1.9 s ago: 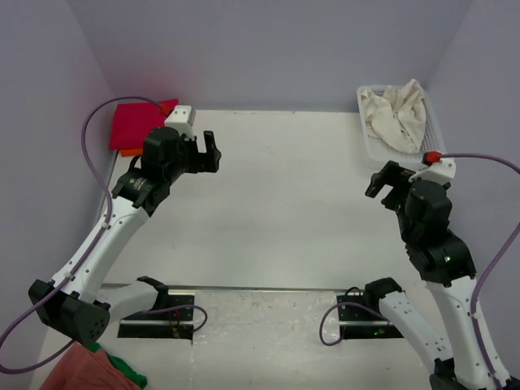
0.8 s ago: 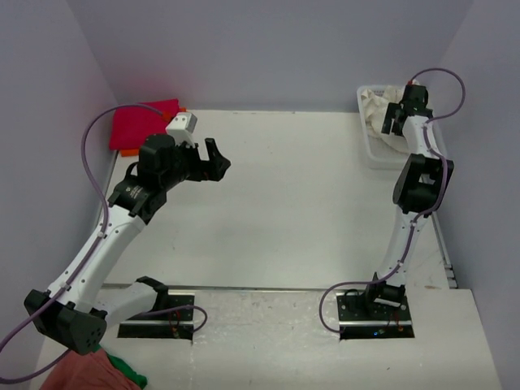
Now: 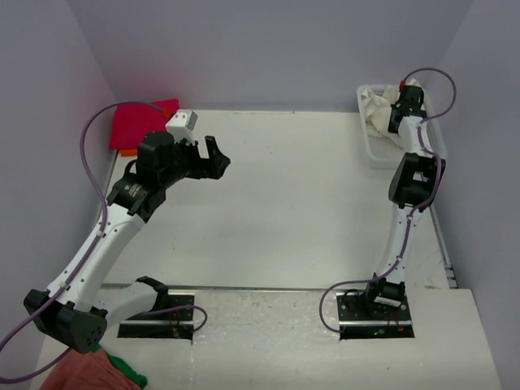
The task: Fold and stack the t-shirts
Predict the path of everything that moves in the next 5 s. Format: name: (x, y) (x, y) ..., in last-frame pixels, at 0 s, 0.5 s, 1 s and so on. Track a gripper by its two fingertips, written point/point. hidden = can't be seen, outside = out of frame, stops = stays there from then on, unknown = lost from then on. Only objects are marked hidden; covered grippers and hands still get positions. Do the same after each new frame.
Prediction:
cream white t-shirt: (396, 115) (356, 72) (276, 149) (265, 128) (305, 217) (289, 187) (280, 171) stops
robot's left gripper: (202, 157)/(229, 160) (201, 177)/(227, 179) (155, 155)/(187, 147) (137, 158)/(172, 148) (128, 156)/(163, 148) (128, 156)/(164, 148) (207, 177)/(228, 179) (225, 188)/(244, 190) (230, 196)/(245, 197) (237, 192)/(237, 192) (237, 190)/(237, 190)
robot's right gripper: (397, 130)/(397, 130) (364, 25)/(364, 25) (379, 12)/(379, 12) (286, 110)/(286, 110) (300, 121)/(300, 121) (272, 114)/(304, 93) (301, 158)/(333, 148) (305, 176)/(336, 168) (323, 179)/(351, 178) (316, 190)/(339, 190) (319, 190)/(331, 191)

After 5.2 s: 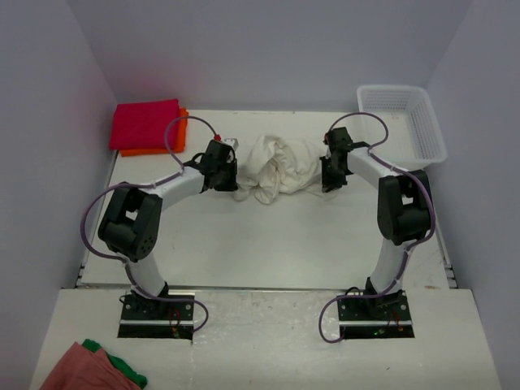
cream white t-shirt: (280, 171) (280, 170) (280, 170) (278, 170) (290, 172) (342, 187) (345, 213) (345, 213) (344, 212) (334, 208) (276, 196)
robot's left gripper: (237, 188)/(237, 188) (235, 177)/(235, 177) (235, 178)/(235, 178) (233, 171)/(233, 171) (212, 144)/(212, 144) (197, 142)/(206, 144) (262, 216)/(277, 222) (266, 216)/(281, 221) (285, 215)/(288, 216) (268, 185)/(268, 185) (145, 148)/(145, 148)
robot's right gripper: (324, 190)/(326, 190) (319, 186)/(332, 187) (319, 192)/(331, 193) (325, 191)/(325, 191) (352, 138)/(352, 138) (384, 137)/(384, 137) (357, 161)/(357, 161) (356, 163)/(356, 163) (356, 162)/(356, 162) (356, 161)/(356, 161) (377, 154)/(377, 154)

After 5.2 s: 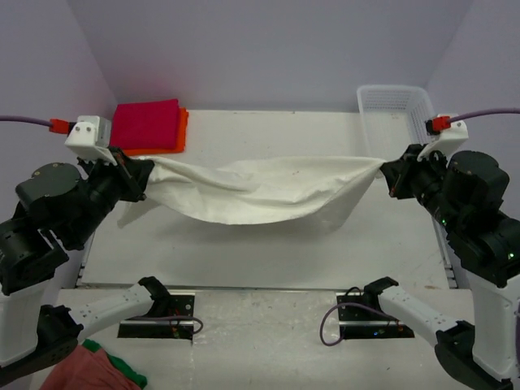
cream white t-shirt: (256, 192) (263, 224) (278, 232) (270, 232) (268, 247) (275, 219) (273, 183) (270, 172) (272, 200) (270, 235) (264, 235)
robot's left gripper: (153, 161)/(153, 161) (140, 182)/(140, 182) (139, 192)/(139, 192) (118, 184)/(118, 184) (103, 192)/(103, 192) (198, 165)/(198, 165) (194, 151)/(194, 151) (196, 145)/(196, 145) (135, 135)/(135, 135) (201, 176)/(201, 176) (192, 182)/(192, 182)
robot's right gripper: (383, 162)/(383, 162) (400, 182)/(400, 182) (419, 198)/(419, 198) (435, 194)/(435, 194) (424, 209)/(424, 209) (334, 128)/(334, 128) (316, 116)/(316, 116) (326, 114)/(326, 114) (420, 115)/(420, 115) (303, 148)/(303, 148) (298, 161)/(298, 161)

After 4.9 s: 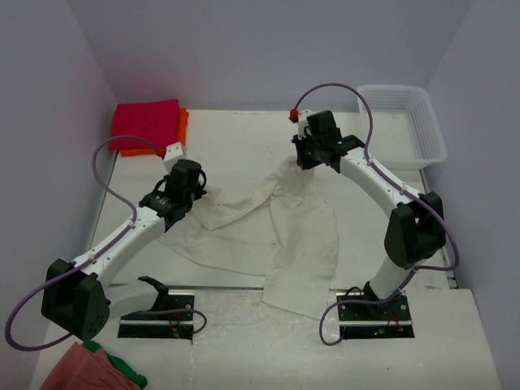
cream white t-shirt: (264, 237) (266, 225) (270, 204) (273, 192) stops
robot's left gripper: (195, 185)/(195, 185) (195, 171)/(195, 171) (200, 160)/(200, 160) (203, 144)/(203, 144) (186, 148)/(208, 140) (170, 175)/(190, 168) (175, 202)/(193, 195) (158, 224)/(174, 217) (165, 223)/(181, 215) (166, 219)/(174, 214) (167, 213)/(172, 210)
robot's right gripper: (299, 162)/(299, 162) (307, 128)/(307, 128) (313, 110)/(313, 110) (323, 104)/(323, 104) (309, 99)/(334, 92) (300, 130)/(333, 123) (306, 198)/(336, 191) (314, 204)/(343, 196) stops

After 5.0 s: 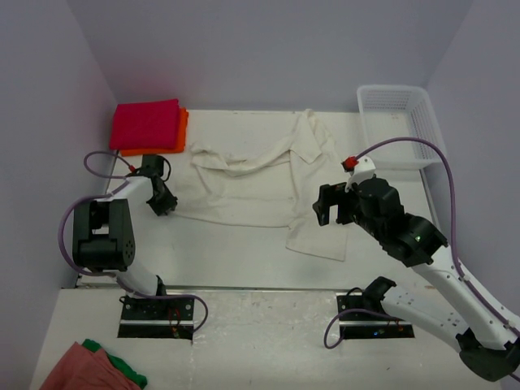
cream white t-shirt: (274, 188) (272, 188) (267, 188) (263, 189) (263, 189) (260, 190) (253, 193) stops
robot's left gripper: (167, 213)/(172, 210) (169, 209)/(169, 209) (153, 188)/(153, 188) (156, 194)/(156, 194) (153, 193)/(153, 193) (149, 192)/(149, 192) (136, 194)/(136, 194) stops
robot's right gripper: (314, 204)/(344, 196) (315, 204)/(346, 199) (310, 220)/(338, 227) (313, 247)/(332, 258) (316, 254)/(333, 267) (315, 250)/(329, 265) (314, 247)/(327, 262) (309, 247)/(322, 261) (305, 253)/(317, 266) (308, 260)/(315, 267) (309, 262)/(311, 265)

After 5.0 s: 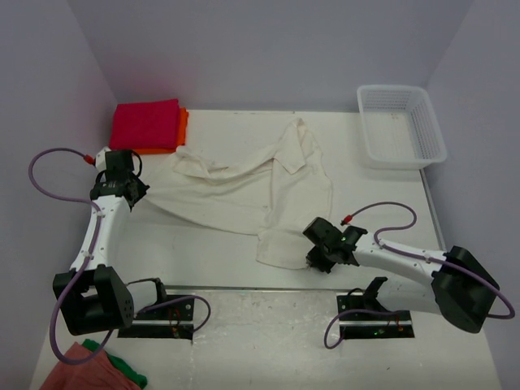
cream white t-shirt: (251, 194) (251, 193) (255, 183) (262, 165) (278, 166) (311, 198) (298, 196) (291, 198) (281, 219) (249, 217) (258, 195)
robot's left gripper: (138, 194)/(138, 194) (140, 196)/(140, 196) (149, 192)/(149, 192) (147, 150)/(147, 150) (119, 94)/(119, 94) (101, 75)/(101, 75) (93, 70)/(93, 70) (56, 101)/(56, 101) (118, 76)/(118, 76) (168, 149)/(168, 149) (179, 141)/(179, 141)
robot's right gripper: (309, 262)/(311, 265) (311, 258)/(311, 258) (311, 197)/(311, 197) (359, 122)/(359, 122) (452, 83)/(452, 83) (507, 97)/(507, 97) (503, 99)/(503, 99) outside (406, 66)/(406, 66) (324, 112)/(324, 112) (337, 102)/(337, 102)

